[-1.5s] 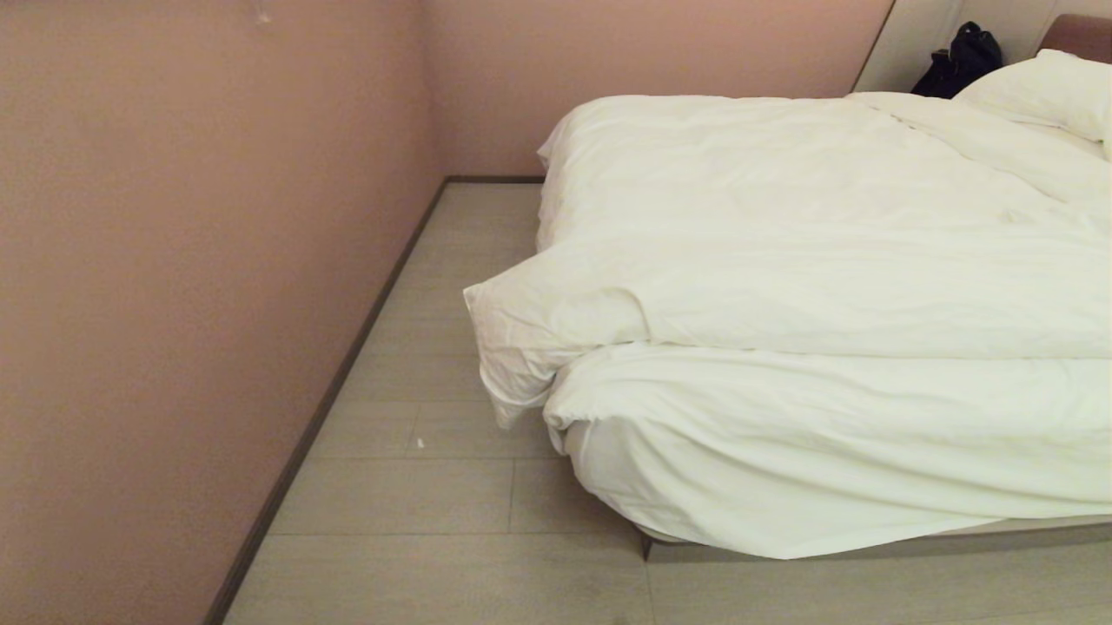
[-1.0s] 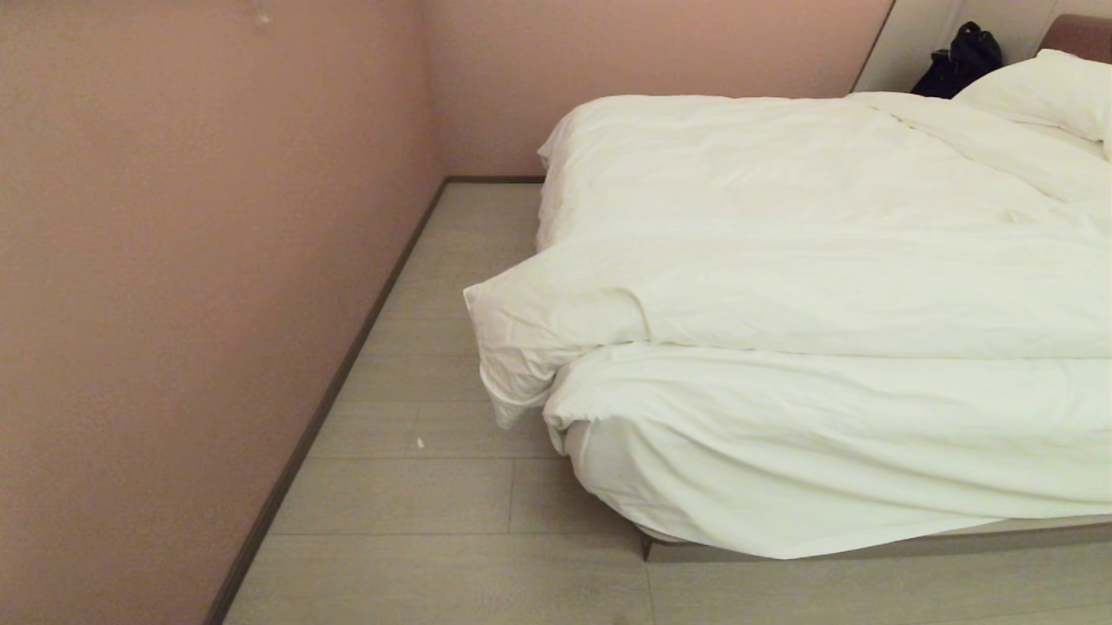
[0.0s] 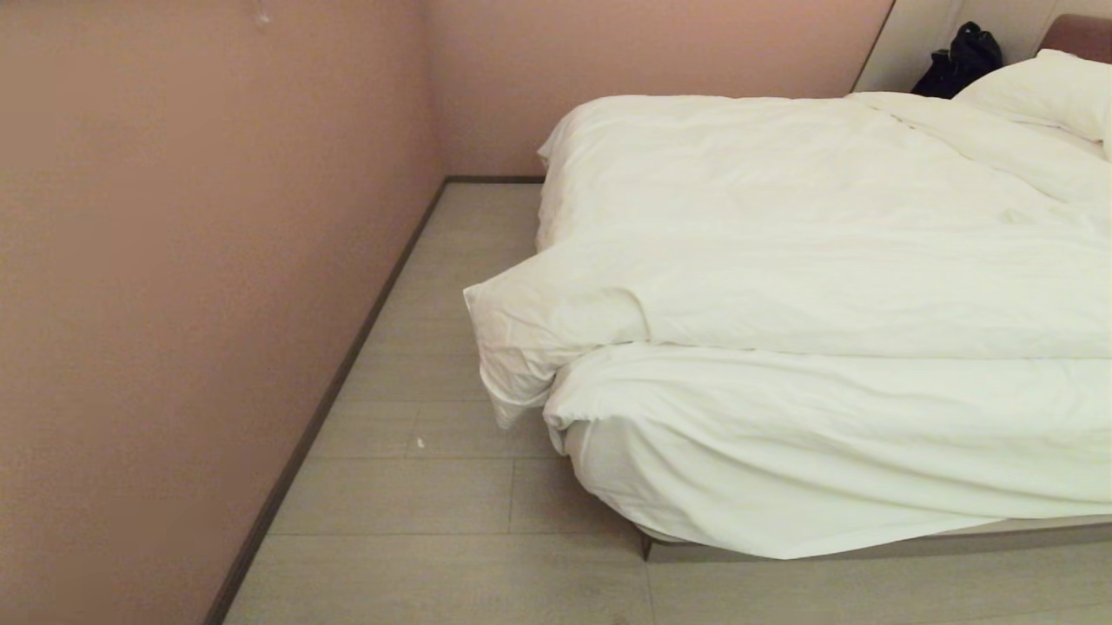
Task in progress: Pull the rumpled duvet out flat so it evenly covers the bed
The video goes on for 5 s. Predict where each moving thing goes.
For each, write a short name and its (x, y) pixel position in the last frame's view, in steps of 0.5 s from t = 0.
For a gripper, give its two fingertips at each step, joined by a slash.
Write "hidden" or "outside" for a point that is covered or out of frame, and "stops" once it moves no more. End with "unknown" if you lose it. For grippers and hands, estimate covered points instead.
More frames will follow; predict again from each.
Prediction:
white duvet: (803, 254) (803, 257) (803, 260) (803, 266) (803, 278) (803, 278) (804, 278) (796, 280) (773, 282) (747, 285) (723, 287)

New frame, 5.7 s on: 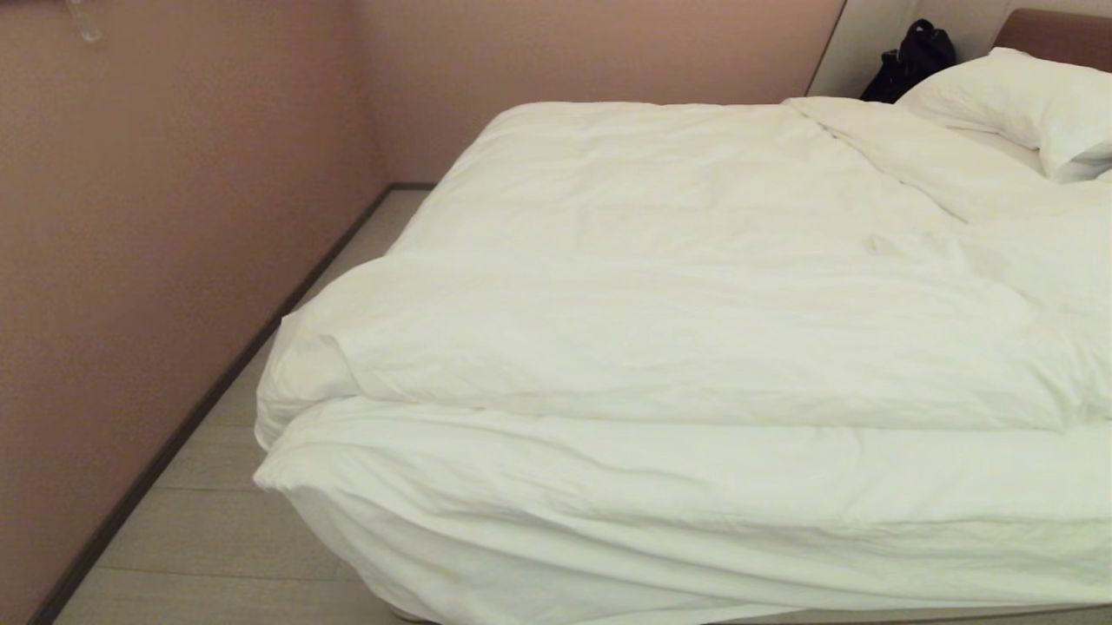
robot's left gripper: outside outside outside outside outside (32, 612)/(35, 612) (168, 507)/(171, 506) (229, 446)/(231, 445) (261, 403)/(263, 402) (287, 382)/(289, 381) (307, 357)/(309, 356)

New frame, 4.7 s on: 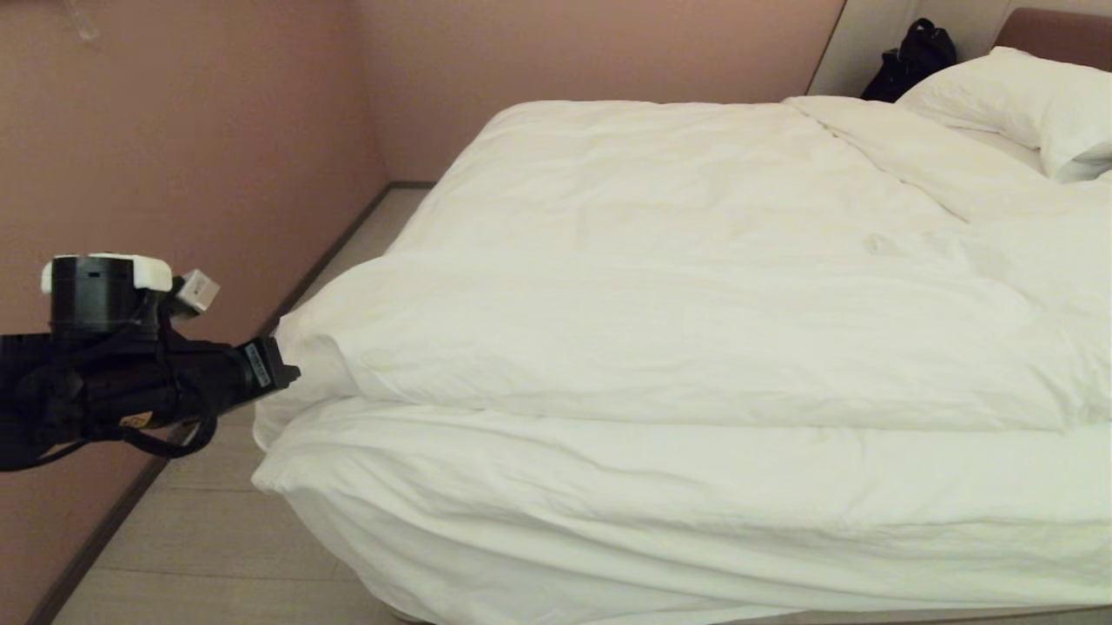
robot's left gripper: (300, 371)/(302, 370) (313, 358)/(315, 357) (335, 332)/(337, 331) (355, 327)/(357, 326) (367, 317)/(369, 317) (391, 338)/(392, 337) (399, 351)/(400, 351) (403, 359)/(405, 359) (404, 360)/(405, 360) (400, 356)/(402, 356) (392, 366)/(393, 366)

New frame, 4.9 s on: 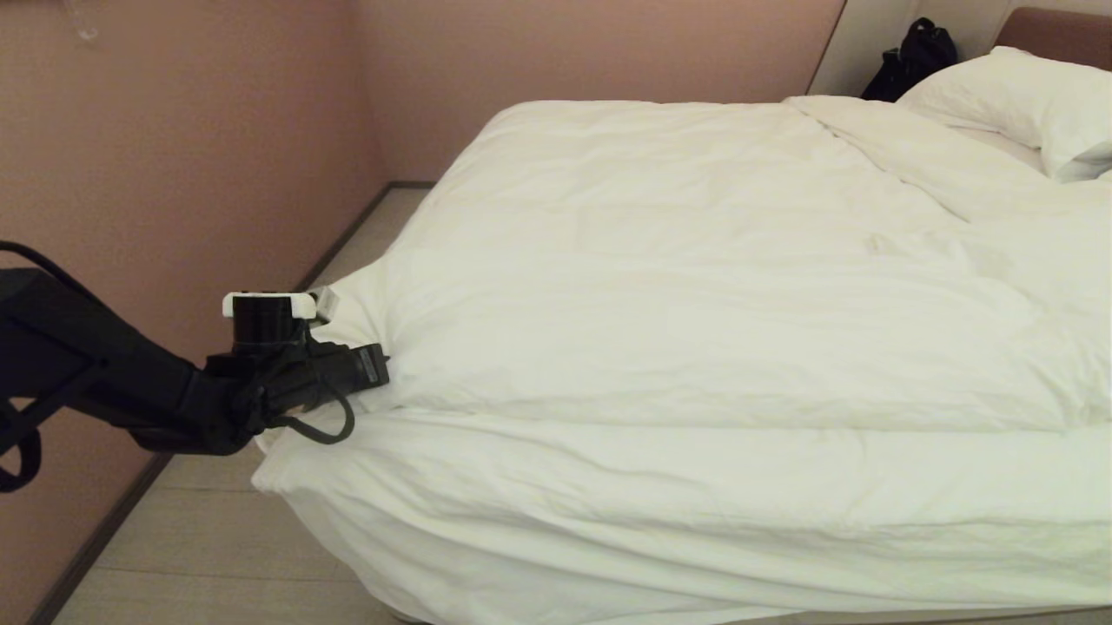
robot's left gripper: (394, 362)/(396, 362) (378, 379)/(380, 379) (351, 407)/(353, 407) (323, 374)/(326, 374) (317, 295)/(320, 294) (341, 302)/(343, 302) (340, 291)/(372, 288) (350, 296)/(400, 293) (366, 328)/(419, 326) (373, 342)/(425, 340) (373, 345)/(425, 343)

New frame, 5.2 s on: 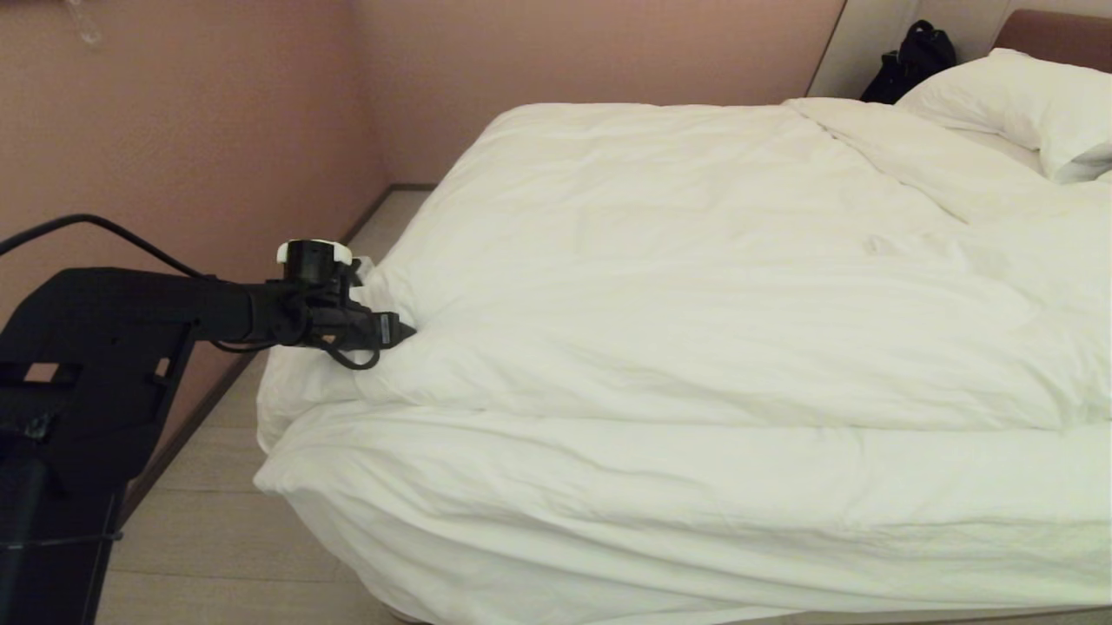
robot's left gripper: (378, 345)/(419, 343) (385, 343)/(411, 342) (383, 346)/(394, 345) (364, 357)/(367, 357) (340, 405)/(343, 405) (330, 442)/(341, 443) (310, 424)/(361, 428) (263, 346)/(339, 353) (257, 255)/(301, 258) (299, 206)/(301, 206) (310, 229)/(313, 228)

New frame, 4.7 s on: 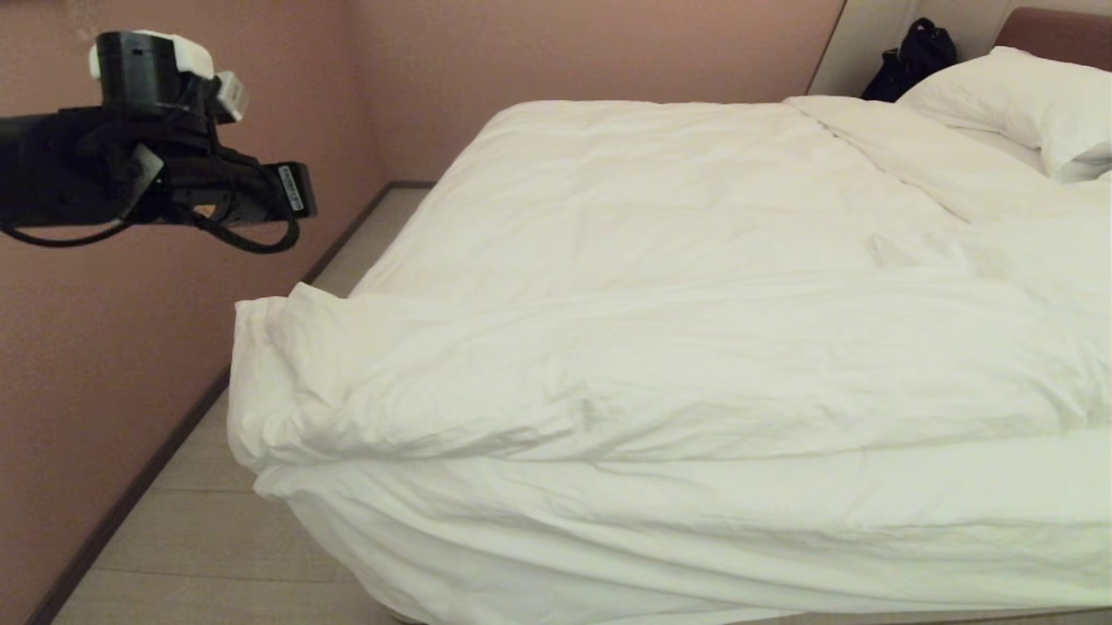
robot's left gripper: (306, 200)/(308, 200) (319, 245)/(321, 244) (317, 246)/(319, 245) (298, 268)/(341, 251) (292, 282)/(356, 255) (285, 301)/(355, 270) (269, 319)/(343, 285) (266, 337)/(340, 302) (289, 331)/(325, 314) (296, 331)/(301, 329) (268, 366)/(274, 364)

